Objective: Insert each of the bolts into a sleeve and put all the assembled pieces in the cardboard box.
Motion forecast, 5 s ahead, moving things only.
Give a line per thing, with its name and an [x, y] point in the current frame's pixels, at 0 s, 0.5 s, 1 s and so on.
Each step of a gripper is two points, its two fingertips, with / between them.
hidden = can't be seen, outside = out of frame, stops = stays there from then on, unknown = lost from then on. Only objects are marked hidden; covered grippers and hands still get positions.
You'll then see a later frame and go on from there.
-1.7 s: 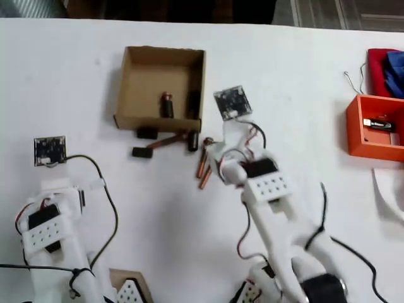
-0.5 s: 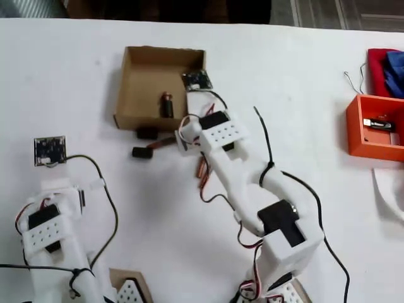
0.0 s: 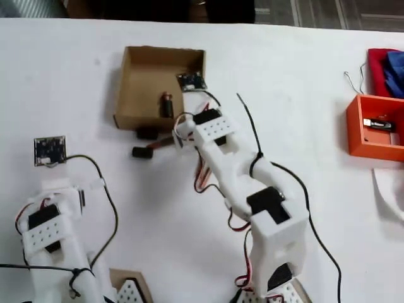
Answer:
left gripper: [62, 192]/[73, 189] [62, 192]/[73, 189] [62, 192]/[73, 189] [62, 192]/[73, 189] [62, 192]/[73, 189] [63, 190]/[75, 189] [70, 201]/[81, 200] [74, 210]/[86, 210] stops
right gripper: [187, 142]/[200, 140] [199, 150]/[212, 147] [212, 158]/[223, 155] [224, 167]/[235, 163] [241, 175]/[252, 172] [249, 178]/[259, 175] [249, 176]/[261, 173] [249, 175]/[262, 172] [249, 175]/[264, 172] [253, 178]/[269, 175] [262, 178]/[280, 176]

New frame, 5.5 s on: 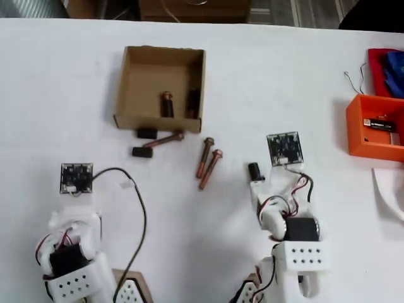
right gripper: [262, 176]/[281, 174] [261, 177]/[280, 175] [261, 179]/[280, 176] [261, 180]/[280, 177] [257, 178]/[276, 174] [252, 175]/[271, 171] [250, 167]/[270, 163] [249, 156]/[269, 152] [247, 160]/[266, 155] [246, 166]/[264, 161] [245, 172]/[263, 166]

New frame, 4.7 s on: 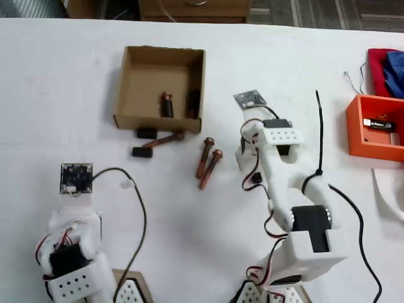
left gripper: [76, 211]/[87, 211] [76, 211]/[87, 211] [76, 211]/[87, 211] [76, 211]/[87, 211] [76, 211]/[87, 211] [80, 211]/[91, 211] [88, 206]/[100, 208] [60, 147]/[73, 145] [98, 139]/[111, 143] [147, 129]/[158, 138] [158, 128]/[167, 139]
right gripper: [246, 168]/[264, 162] [245, 174]/[263, 168] [247, 175]/[259, 171] [249, 175]/[260, 171] [254, 162]/[265, 157] [257, 160]/[268, 156] [258, 163]/[269, 159] [257, 165]/[268, 160] [275, 166]/[286, 163] [310, 172]/[322, 172] [318, 173]/[330, 174]

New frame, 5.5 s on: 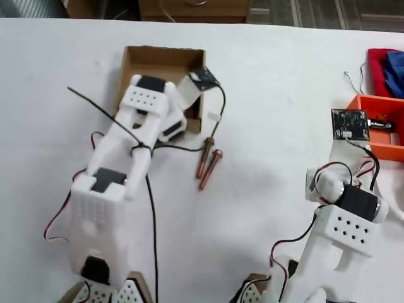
black sleeve: hidden hidden hidden hidden hidden hidden [242, 139] [236, 138] [230, 137] hidden hidden
copper bolt: hidden hidden hidden hidden hidden hidden [176, 67] [188, 77] [201, 88] [215, 98] [226, 108]
black sleeve: [142, 152] [142, 152] [141, 156] [136, 169] [136, 169] [136, 169] [136, 169] hidden hidden hidden hidden
left gripper: [159, 131]/[169, 142] [161, 134]/[169, 143] [168, 138]/[172, 143] [183, 117]/[187, 122] [177, 98]/[182, 101] [170, 78]/[178, 79] [168, 63]/[177, 63] [179, 70]/[190, 70] [190, 77]/[204, 77] [207, 86]/[221, 87] [222, 98]/[236, 100]
right gripper: [318, 172]/[330, 173] [318, 172]/[330, 173] [318, 172]/[330, 173] [318, 172]/[330, 173] [288, 159]/[301, 158] [258, 146]/[273, 143] [233, 136]/[249, 131] [227, 135]/[243, 131] [221, 135]/[237, 130] stops

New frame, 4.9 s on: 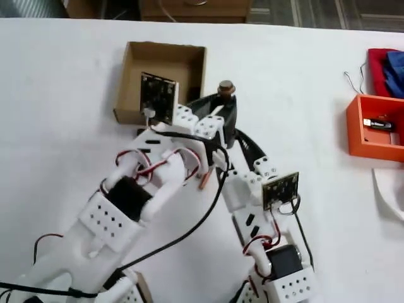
black sleeve: hidden hidden hidden [228, 140] [240, 129] [229, 77] hidden hidden hidden hidden hidden
copper bolt: [225, 105] [230, 121] [230, 135] [229, 136] [241, 125] [229, 74] hidden hidden hidden hidden hidden
left gripper: [221, 94]/[235, 96] [225, 111]/[239, 117] [222, 120]/[239, 129] [205, 98]/[238, 108] [107, 91]/[139, 93] [29, 149]/[50, 143] [42, 190]/[59, 184] [47, 195]/[63, 190] stops
right gripper: [220, 134]/[236, 130] [220, 135]/[236, 130] [221, 135]/[237, 131] [220, 135]/[237, 131] [231, 123]/[249, 119] [220, 76]/[238, 73] [190, 78]/[202, 77] [183, 90]/[194, 88] [181, 94]/[191, 93] [177, 97]/[188, 96] [175, 99]/[187, 98]

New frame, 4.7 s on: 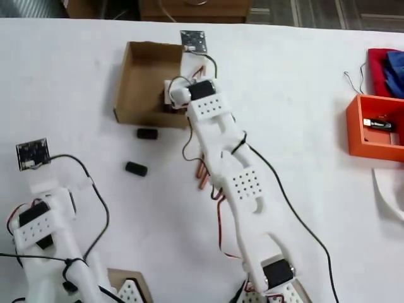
right gripper: [176, 98]/[187, 97] [175, 99]/[188, 98] [173, 98]/[188, 97] [169, 94]/[185, 92] [163, 101]/[177, 98] [151, 114]/[164, 106] [142, 134]/[150, 120] [141, 140]/[146, 125] [143, 140]/[147, 126] [146, 140]/[148, 127] [145, 137]/[149, 126]

